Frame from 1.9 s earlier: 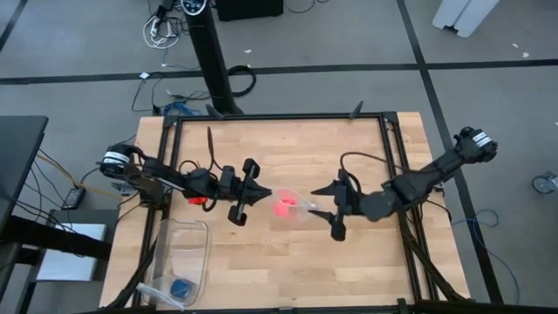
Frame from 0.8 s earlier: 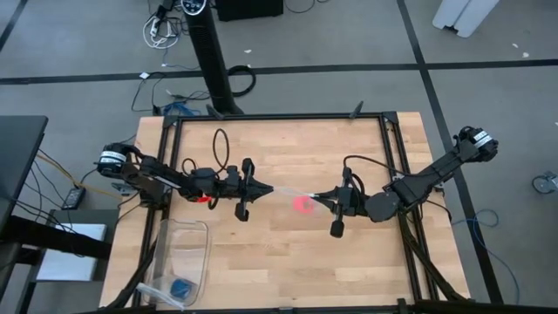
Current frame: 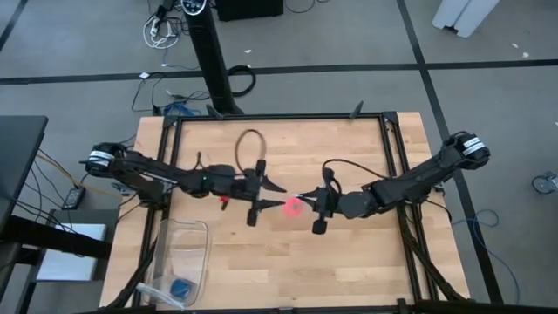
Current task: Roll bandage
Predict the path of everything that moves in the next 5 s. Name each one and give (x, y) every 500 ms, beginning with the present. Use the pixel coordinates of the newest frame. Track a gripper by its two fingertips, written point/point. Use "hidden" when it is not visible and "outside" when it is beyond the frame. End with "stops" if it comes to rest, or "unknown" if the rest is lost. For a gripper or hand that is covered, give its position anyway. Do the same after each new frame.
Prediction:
pink bandage roll: (292, 207) (290, 206) (289, 206) (289, 207) (291, 207) (300, 206) (308, 205) (303, 208) stops
clear zip bag: (286, 204) (285, 204) (284, 204) (284, 205) (286, 205) (292, 204) stops
robot's left gripper: (286, 191)/(284, 202) (291, 188)/(290, 198) (294, 191)/(293, 200) (296, 195)/(295, 199) (294, 196)/(294, 197) (292, 195)/(292, 196) (290, 195)/(290, 195) (292, 196)/(292, 204) stops

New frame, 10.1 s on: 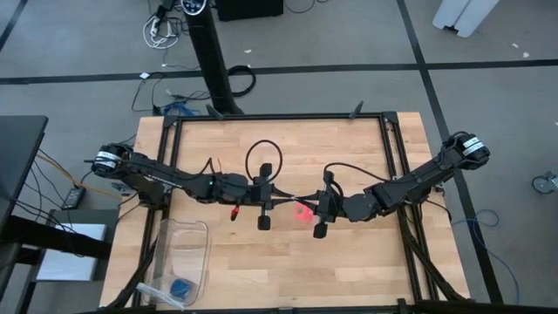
pink bandage roll: (304, 211) (304, 213) (304, 214) (305, 215) (305, 214) (306, 216) (306, 219) (306, 220) stops
clear zip bag: (300, 208) (300, 209) (301, 210) (301, 210) (301, 210) (302, 211) (303, 214) (303, 215) (303, 216) stops
robot's left gripper: (294, 196)/(294, 198) (293, 197)/(293, 198) (294, 197)/(293, 200) (295, 196)/(295, 204) (296, 198)/(296, 199) (293, 196)/(293, 197) (290, 192)/(290, 193) (283, 193)/(283, 193) (283, 194)/(283, 196) (282, 196)/(282, 207) (283, 196)/(284, 206)
robot's right gripper: (296, 200)/(296, 200) (297, 201)/(297, 201) (297, 201)/(297, 201) (297, 202)/(297, 202) (297, 201)/(297, 201) (297, 202)/(297, 202) (298, 204)/(298, 204) (298, 209)/(298, 209) stops

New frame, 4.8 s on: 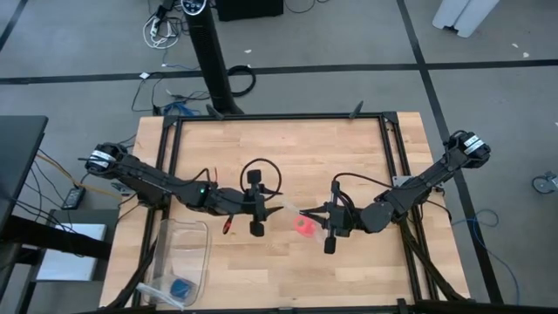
pink bandage roll: (303, 224) (304, 224) (304, 223) (306, 226) (306, 227) (305, 229) (279, 229) (254, 230) (222, 242) (187, 261) (166, 273)
clear zip bag: (303, 220) (302, 219) (302, 219) (303, 220) (303, 222) (302, 222) (275, 225) (249, 228) (218, 241) (184, 261) (165, 274)
robot's left gripper: (282, 194)/(283, 206) (286, 199)/(286, 203) (284, 200)/(284, 202) (283, 201)/(283, 202) (281, 202)/(281, 205) (286, 204)/(286, 215) (291, 205)/(290, 211) (259, 207)/(259, 208) (212, 222)/(212, 223) (178, 256)/(178, 257) (157, 263)/(157, 263)

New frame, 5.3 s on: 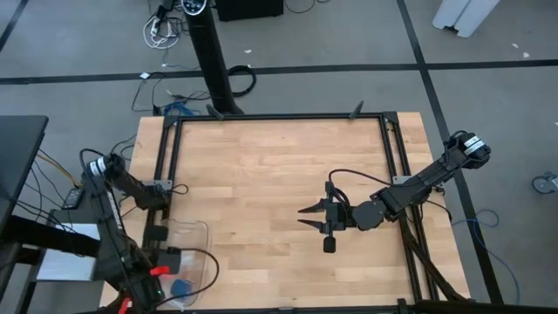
clear zip bag: (166, 276) (173, 267) stops
robot's left gripper: (159, 261)/(159, 261) (167, 271)/(167, 271) (168, 272)/(168, 272) (170, 276)/(170, 276) (170, 273)/(170, 276) (182, 269)/(180, 281) (217, 245)/(216, 252) (238, 239)/(238, 240) (257, 211)/(257, 212) (251, 190)/(251, 190) (236, 185)/(236, 186)
robot's right gripper: (298, 220)/(298, 212) (298, 220)/(299, 212) (298, 220)/(299, 212) (299, 226)/(299, 219) (300, 235)/(299, 227) (300, 233)/(299, 226) (301, 232)/(300, 226) (299, 226)/(299, 226) (298, 221)/(298, 221) (316, 204)/(316, 204) (327, 192)/(327, 192)

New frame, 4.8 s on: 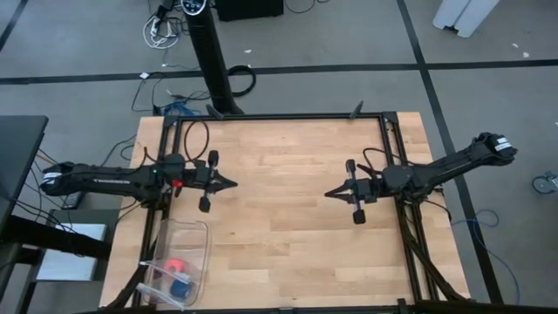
robot's left gripper: (238, 185)/(238, 186) (234, 183)/(234, 183) (228, 182)/(228, 182) (224, 181)/(224, 181) (222, 181)/(222, 182) (221, 175)/(221, 176) (218, 169)/(218, 170) stops
robot's right gripper: (324, 195)/(324, 195) (328, 190)/(328, 190) (333, 186)/(333, 186) (343, 186)/(343, 186) (347, 183)/(347, 183) (348, 182)/(348, 182) (348, 173)/(348, 173) stops

